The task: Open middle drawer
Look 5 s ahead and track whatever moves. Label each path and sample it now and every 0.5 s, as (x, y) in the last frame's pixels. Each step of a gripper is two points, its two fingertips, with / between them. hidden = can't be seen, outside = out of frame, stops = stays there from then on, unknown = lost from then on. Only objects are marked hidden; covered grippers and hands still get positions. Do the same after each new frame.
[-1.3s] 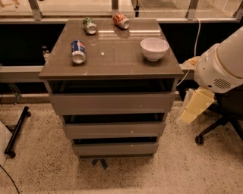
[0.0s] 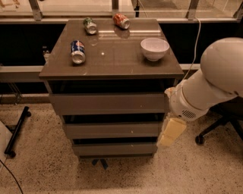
robot gripper: (160, 147)/(166, 91) (154, 151)/(160, 101) (153, 155)/(157, 110) (146, 157)/(154, 114) (139, 158)/(150, 118) (134, 154)/(149, 118) (130, 151)/(147, 118) (128, 148)/(145, 118) (127, 148)/(146, 119) (126, 142)/(146, 116) (125, 136)/(147, 116)

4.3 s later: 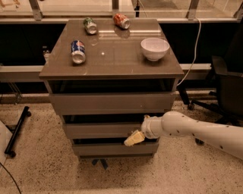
robot gripper: (126, 144)/(145, 116) (125, 138)/(147, 116) (126, 135)/(146, 117) (129, 132)/(144, 119) (135, 127)/(142, 121) (134, 129)/(142, 121) (129, 134)/(142, 121) (128, 138)/(142, 121) (127, 142)/(141, 122) (131, 137)/(140, 124) (135, 132)/(139, 126)

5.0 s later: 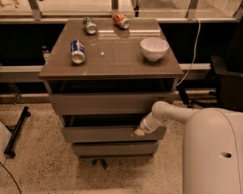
gray drawer: (114, 130) (114, 131) (114, 132) (114, 133) (114, 133) (114, 136) (114, 139) (114, 142) (114, 144) stops
robot gripper: (135, 132)/(139, 126) (134, 135)/(138, 127) (132, 138)/(138, 127) (130, 146)/(138, 127) (131, 150)/(139, 128) (133, 153)/(140, 134) (135, 150)/(139, 139) (135, 158)/(141, 141) (136, 162)/(142, 142) (136, 167)/(141, 143) (138, 175)/(143, 150)

